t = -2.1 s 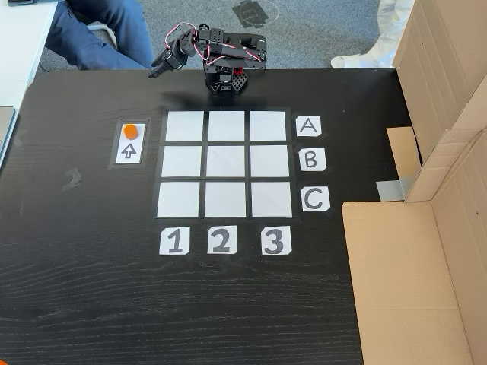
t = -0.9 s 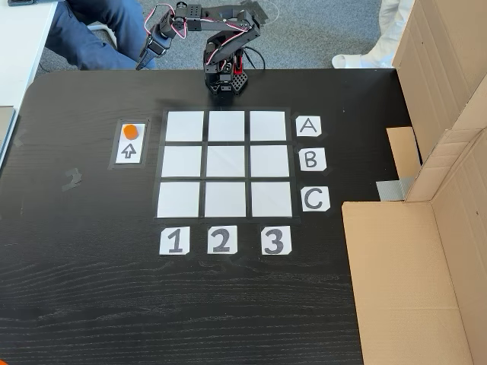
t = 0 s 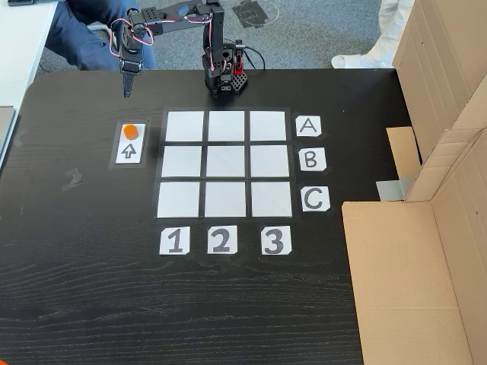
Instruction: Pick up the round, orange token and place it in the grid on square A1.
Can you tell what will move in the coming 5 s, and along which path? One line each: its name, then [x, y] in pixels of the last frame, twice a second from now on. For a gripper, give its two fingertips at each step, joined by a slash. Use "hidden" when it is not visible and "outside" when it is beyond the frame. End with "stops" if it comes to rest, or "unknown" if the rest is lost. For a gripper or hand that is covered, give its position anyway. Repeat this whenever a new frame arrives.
gripper: [126, 86]/[126, 99] [126, 101]/[126, 114] [127, 108]/[127, 122] [130, 118]/[131, 132] [133, 123]/[135, 138] [132, 125]/[134, 140] [127, 125]/[128, 139] [128, 126]/[129, 140] [130, 128]/[131, 142] [131, 129]/[132, 140] [131, 129]/[132, 138]

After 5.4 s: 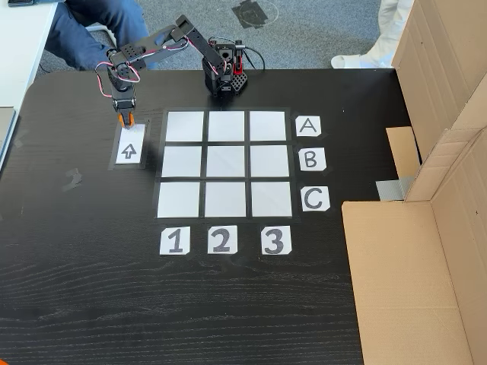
round orange token: [126, 120] [125, 83] [160, 98] [188, 112] [191, 116] [186, 119] [184, 121] stops
gripper: [127, 118]/[128, 127] [125, 82]/[126, 89] [162, 95]/[166, 102] [187, 111]/[192, 117] [189, 116]/[194, 123] [184, 119]/[189, 126] [182, 120]/[187, 127] [181, 121]/[186, 128] [182, 122]/[189, 132] [176, 117]/[184, 129] [146, 86]/[151, 99]

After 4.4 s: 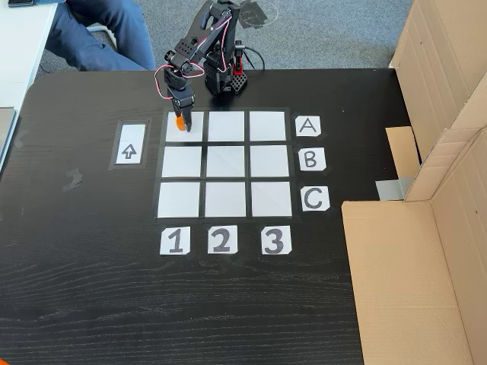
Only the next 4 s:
gripper: [179, 118]/[187, 131] [153, 95]/[158, 108] [126, 43]/[124, 55] [134, 32]/[127, 43] [156, 61]/[150, 74] [164, 68]/[159, 79] [168, 70]/[163, 82] stops

